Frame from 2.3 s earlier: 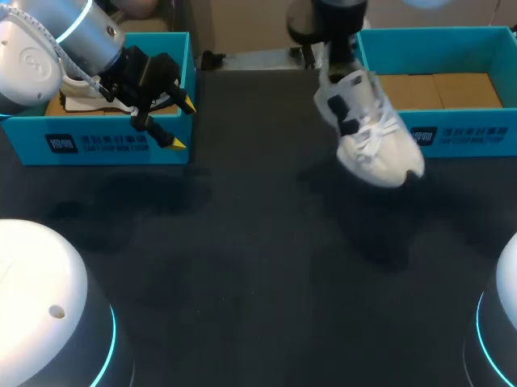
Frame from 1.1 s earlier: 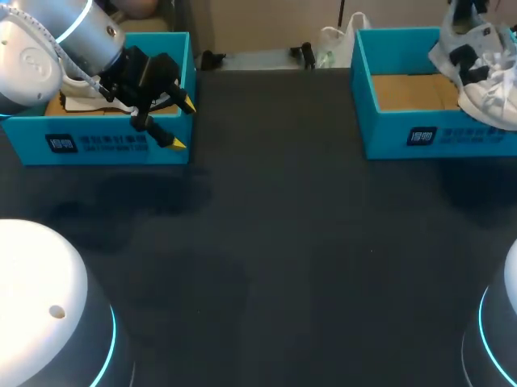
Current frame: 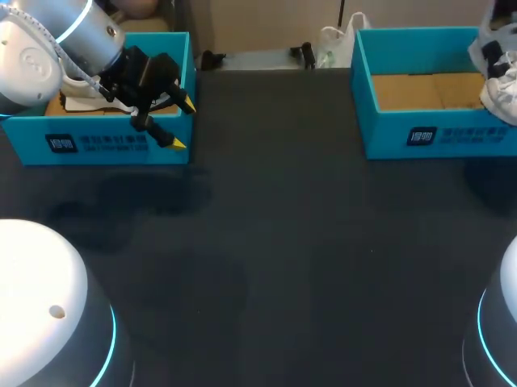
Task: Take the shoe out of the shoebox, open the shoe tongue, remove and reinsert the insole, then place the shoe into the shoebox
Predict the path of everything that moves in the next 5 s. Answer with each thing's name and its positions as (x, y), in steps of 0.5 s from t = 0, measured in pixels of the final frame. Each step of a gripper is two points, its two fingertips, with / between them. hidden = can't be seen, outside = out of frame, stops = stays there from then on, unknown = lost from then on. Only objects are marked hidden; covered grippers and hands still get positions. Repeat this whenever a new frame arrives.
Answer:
white sneaker with black toe: (504, 74) (512, 74) (507, 81) (494, 76) (480, 62) (474, 54) (471, 48) (465, 46) (455, 56) (450, 70) (447, 84)
robot's right gripper: (497, 19)/(496, 15) outside outside outside outside outside outside outside outside outside (514, 80)/outside

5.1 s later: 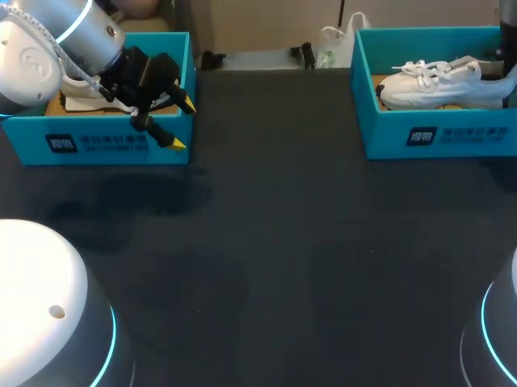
white sneaker with black toe: (447, 86) (447, 98) (448, 106) stops
robot's left gripper: (191, 115)/(182, 147) (191, 115)/(182, 147) (191, 115)/(182, 147) (191, 115)/(182, 147) (191, 115)/(182, 147) (191, 115)/(182, 147) (191, 115)/(182, 147) (191, 115)/(182, 147) (181, 99)/(165, 133) (163, 88)/(132, 116) (166, 91)/(129, 112)
robot's right gripper: (513, 83)/outside (512, 96)/(515, 95) (512, 108)/(515, 107) (511, 118)/(515, 117) (506, 118)/(515, 116) (505, 108)/outside (493, 89)/outside (476, 83)/outside stops

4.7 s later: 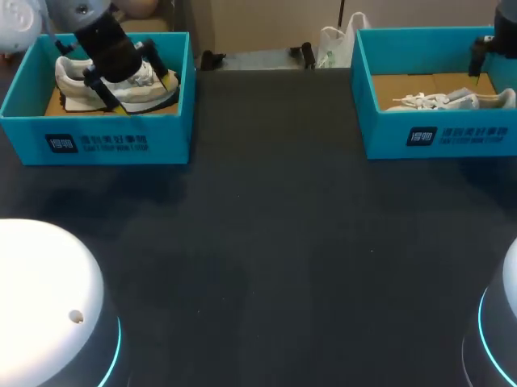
robot's left gripper: (164, 90)/(129, 113) (161, 83)/(123, 102) (131, 79)/(92, 89) (104, 78)/(68, 71) (86, 68)/(51, 59) (87, 67)/(51, 58) (76, 61)/(40, 52) (76, 64)/(41, 58) (71, 64)/(48, 62) (67, 69)/(50, 68) (68, 76)/(51, 75)

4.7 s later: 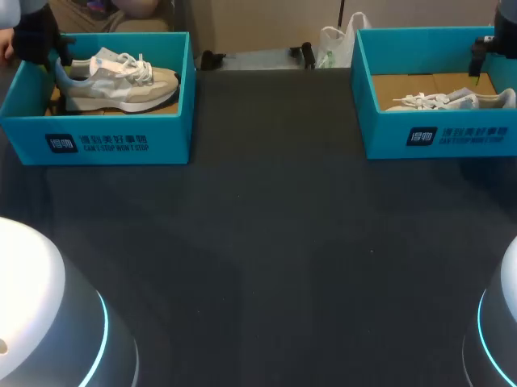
beige and white sneaker: (115, 84) (115, 82) (114, 80) (110, 73) (94, 50) (80, 31) (69, 20) (71, 17) (81, 21) (97, 32) (143, 63)
robot's left gripper: (67, 72)/(50, 72) (69, 78)/(52, 77) (66, 82)/(55, 81) (60, 79)/(55, 79) (43, 56)/(38, 55) (18, 29)/(12, 28) (6, 16)/outside (6, 16)/outside (19, 22)/(12, 22) (28, 35)/(21, 34) (56, 64)/(49, 63)

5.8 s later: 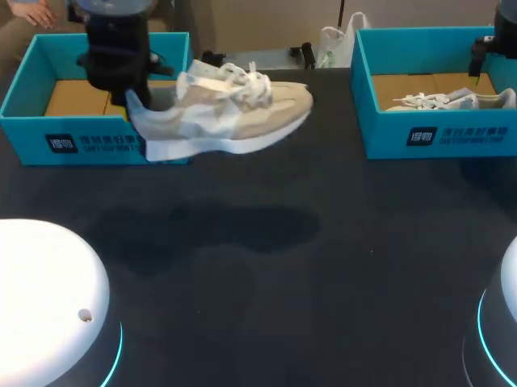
beige and white sneaker: (217, 113) (256, 134) (296, 155) (328, 172) (323, 181) (308, 204) (302, 220) (300, 239) stops
robot's left gripper: (137, 119)/(129, 118) (178, 144)/(170, 143) (223, 167)/(215, 167) (240, 175)/(233, 174) (237, 177)/(230, 176) (228, 199)/(221, 197) (225, 219)/(218, 218) (226, 234)/(220, 233) (242, 233)/(216, 230) (243, 211)/(198, 216) (222, 199)/(181, 218)

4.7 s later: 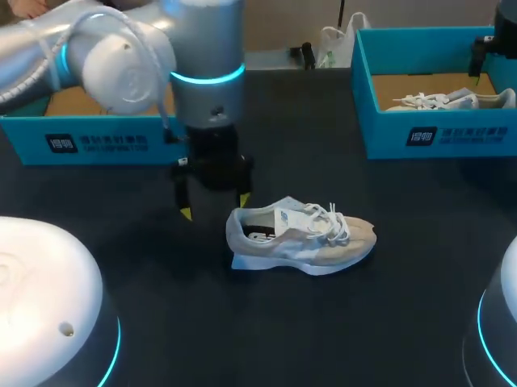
robot's left gripper: (237, 205)/(192, 216) (209, 199)/(172, 223) (191, 204)/(159, 235) (189, 203)/(159, 238) (169, 191)/(146, 227) (153, 193)/(137, 230) (154, 207)/(144, 244) (157, 217)/(152, 253) (156, 217)/(148, 253) stops

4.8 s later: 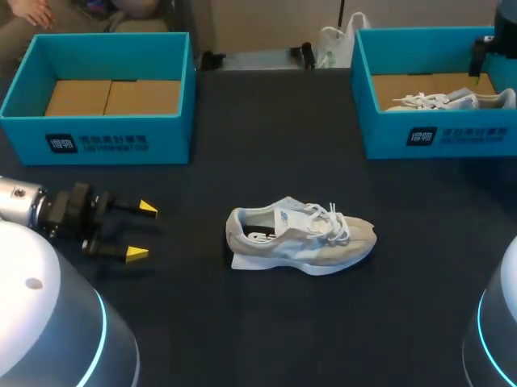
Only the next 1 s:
robot's left gripper: (156, 216)/(148, 251) (163, 216)/(156, 251) (189, 219)/(185, 254)

